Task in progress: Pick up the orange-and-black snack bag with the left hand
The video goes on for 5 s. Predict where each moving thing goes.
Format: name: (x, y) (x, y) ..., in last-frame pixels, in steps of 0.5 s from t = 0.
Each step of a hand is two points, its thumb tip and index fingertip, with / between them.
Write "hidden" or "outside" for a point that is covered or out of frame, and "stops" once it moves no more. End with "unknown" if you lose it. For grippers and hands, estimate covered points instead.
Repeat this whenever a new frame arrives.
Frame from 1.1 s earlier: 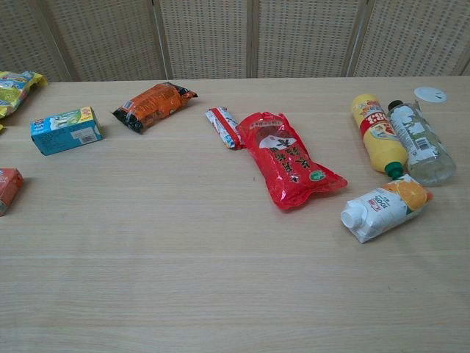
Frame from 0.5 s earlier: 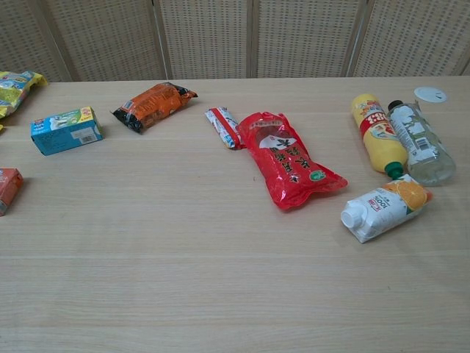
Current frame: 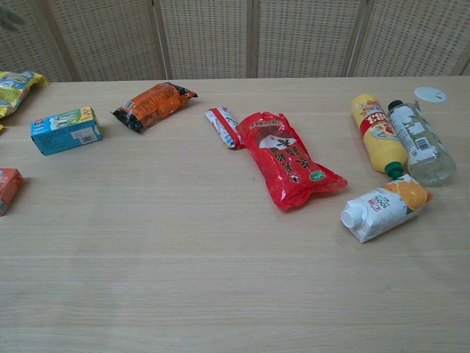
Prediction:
orange-and-black snack bag: (154, 106) (154, 106) (154, 106) (153, 106) (153, 105) (174, 116) (191, 141) (191, 141) (194, 141) (185, 149) (172, 167)
small red-and-white snack packet: (225, 128) (225, 128) (225, 128) (225, 128) (225, 128) (227, 129) (237, 136) stops
left robot hand: (16, 31)/(23, 21) (95, 84)/(95, 58) (138, 92)/(133, 76) (154, 96)/(147, 83) (160, 114)/(152, 102) (175, 122)/(173, 114) (169, 130)/(180, 126) (139, 98)/(156, 84) (199, 133)/(206, 114) (202, 154)/(209, 133) (169, 150)/(185, 126)

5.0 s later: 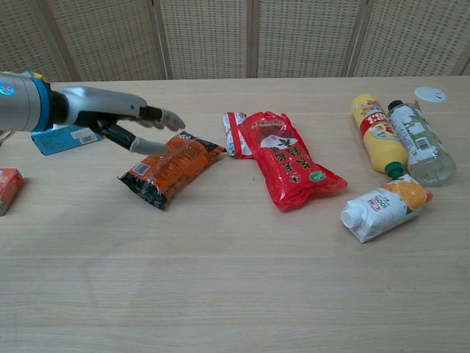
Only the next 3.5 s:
orange-and-black snack bag: (171, 168) (171, 168) (171, 168) (170, 166) (166, 153) (151, 103) (114, 1) hidden
left robot hand: (167, 149)/(184, 126) (126, 148)/(148, 96) (156, 172)/(171, 124) (177, 176)/(189, 136) (164, 150)/(184, 131) (157, 107)/(178, 107) outside outside

